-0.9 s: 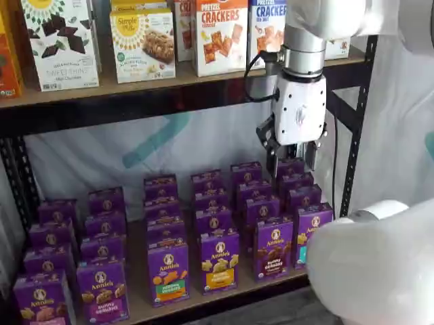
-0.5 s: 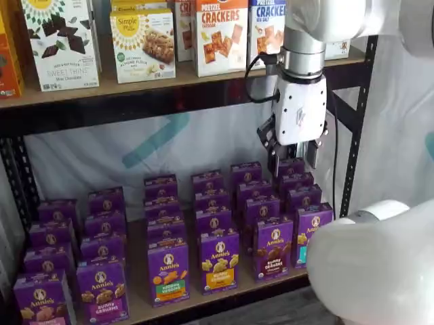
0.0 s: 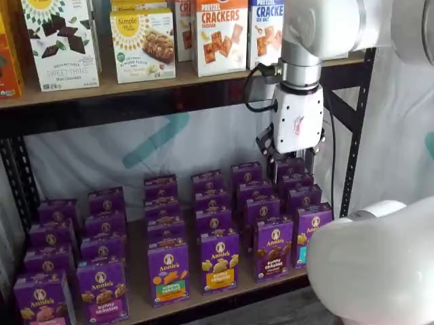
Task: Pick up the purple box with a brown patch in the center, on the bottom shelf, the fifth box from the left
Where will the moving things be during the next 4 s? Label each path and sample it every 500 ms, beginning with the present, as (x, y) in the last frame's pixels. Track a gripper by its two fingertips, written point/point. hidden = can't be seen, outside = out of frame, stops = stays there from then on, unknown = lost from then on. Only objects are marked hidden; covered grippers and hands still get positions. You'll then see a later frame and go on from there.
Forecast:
white robot gripper with black fingers: (273, 183)/(310, 176) (268, 205)/(304, 198) (265, 226)/(299, 219) (263, 241)/(297, 234) (264, 248)/(297, 242) (265, 253)/(296, 247) (265, 253)/(295, 247) (264, 249)/(293, 243) (261, 245)/(291, 239)

